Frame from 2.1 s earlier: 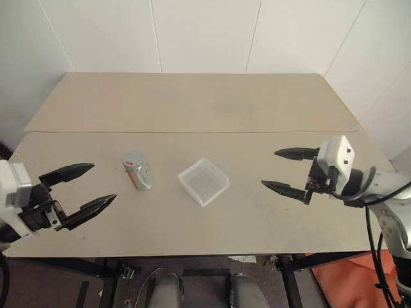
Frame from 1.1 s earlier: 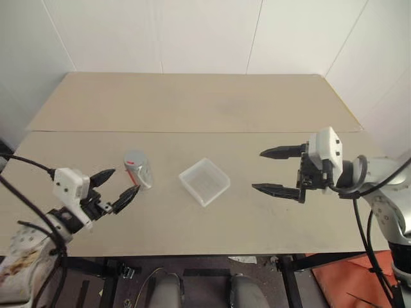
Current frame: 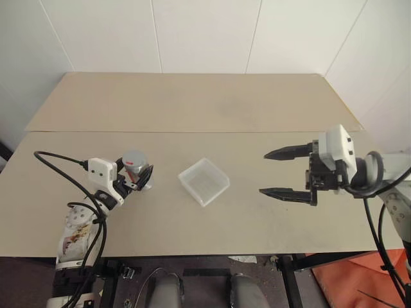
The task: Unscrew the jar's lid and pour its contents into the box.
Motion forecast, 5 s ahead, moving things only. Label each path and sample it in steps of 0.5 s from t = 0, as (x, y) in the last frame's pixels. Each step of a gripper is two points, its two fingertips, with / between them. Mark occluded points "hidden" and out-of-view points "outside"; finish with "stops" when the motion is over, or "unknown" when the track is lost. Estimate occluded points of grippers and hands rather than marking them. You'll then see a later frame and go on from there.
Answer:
silver can-shaped jar: (138, 172) (143, 174) (166, 163) (191, 155) (194, 157) (196, 160) (199, 171) (192, 159) (190, 155) (190, 156) (183, 157)
gray lid with red mark: (134, 160) (139, 161) (163, 146) (189, 133) (192, 136) (194, 139) (198, 151) (190, 139) (188, 134) (188, 134) (180, 137)
left gripper: (126, 158)/(153, 165) (134, 162)/(157, 166) (164, 150)/(181, 160) (195, 140)/(205, 155) (198, 142)/(209, 158) (200, 145)/(210, 162) (207, 158)/(213, 178) (203, 145)/(205, 163) (195, 140)/(203, 156) (193, 141)/(202, 157) (189, 141)/(196, 159)
right gripper: (263, 157)/(259, 190) (263, 156)/(258, 189) (233, 134)/(222, 164) (199, 115)/(184, 140) (189, 121)/(178, 142) (182, 127)/(177, 147) (175, 141)/(191, 171) (188, 118)/(189, 151) (185, 111)/(173, 140) (177, 115)/(162, 142) (195, 117)/(181, 144)

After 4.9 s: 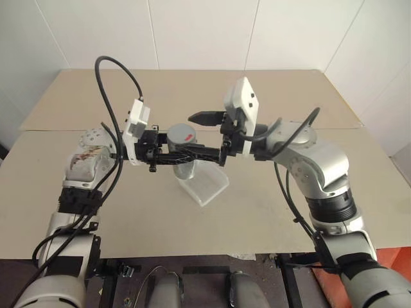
gray lid with red mark: (182, 136) (175, 139) (179, 138) (183, 137) (181, 137) (179, 139) (182, 140) (183, 140) (183, 141) (184, 132) (241, 137)
left gripper: (188, 141)/(196, 158) (193, 143)/(193, 162) (196, 142)/(196, 161) (199, 142)/(200, 160) (196, 142)/(197, 160) (194, 143)/(195, 161) (196, 144)/(198, 162) (196, 144)/(198, 162) (196, 144)/(198, 162) (196, 145)/(200, 163) (190, 142)/(195, 160)
right gripper: (187, 119)/(174, 147) (223, 108)/(207, 131) (206, 112)/(192, 138) (185, 114)/(171, 143) (190, 115)/(179, 142) (204, 113)/(192, 140) (195, 120)/(184, 151) (183, 122)/(169, 152) (176, 127)/(165, 153) (177, 120)/(166, 140) (240, 127)/(225, 141)

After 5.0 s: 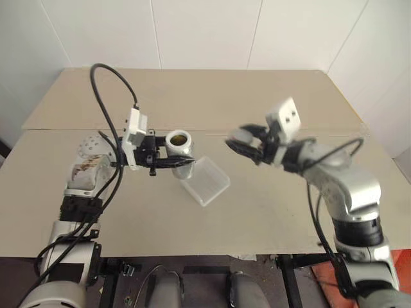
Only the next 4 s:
silver can-shaped jar: (180, 155) (183, 143) (192, 136) (200, 137) (200, 130) (173, 129) (157, 150) (157, 157) (157, 157)
gray lid with red mark: (241, 137) (253, 159) (257, 169) (260, 176) stops
left gripper: (190, 142)/(195, 160) (192, 136)/(199, 148) (202, 134)/(209, 140) (209, 142)/(216, 144) (208, 132)/(216, 132) (172, 123)/(187, 122) (147, 141)/(171, 145) (139, 157)/(167, 166) (114, 172)/(132, 193)
right gripper: (240, 127)/(225, 141) (246, 149)/(234, 164) (240, 159)/(233, 179) (236, 166)/(231, 189) (234, 165)/(228, 189) (234, 161)/(228, 186) (234, 159)/(228, 184) (236, 160)/(229, 185) (240, 163)/(233, 188)

